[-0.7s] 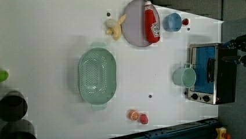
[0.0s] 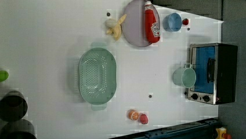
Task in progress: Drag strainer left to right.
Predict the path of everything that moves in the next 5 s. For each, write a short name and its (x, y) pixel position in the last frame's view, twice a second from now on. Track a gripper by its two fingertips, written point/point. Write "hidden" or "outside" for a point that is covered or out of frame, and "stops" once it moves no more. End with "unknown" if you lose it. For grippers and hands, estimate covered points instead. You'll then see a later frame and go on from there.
green oval strainer: (97, 76) (97, 76) (97, 76) (97, 76) (104, 76) (101, 78) (111, 73) (125, 68) (137, 68) (148, 70) (159, 71)
black two-finger gripper: outside outside (115, 84)/(125, 103) (103, 73)/(108, 92) (103, 71)/(106, 89) (103, 70)/(106, 88) (113, 65)/(114, 82) (125, 60)/(125, 77) (137, 61)/(137, 78) (149, 63)/(149, 79) (159, 65)/(159, 80)

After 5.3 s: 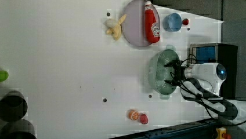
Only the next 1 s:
black two-finger gripper: (164, 66)/(165, 81) (164, 66)/(167, 81) (192, 67)/(198, 84)

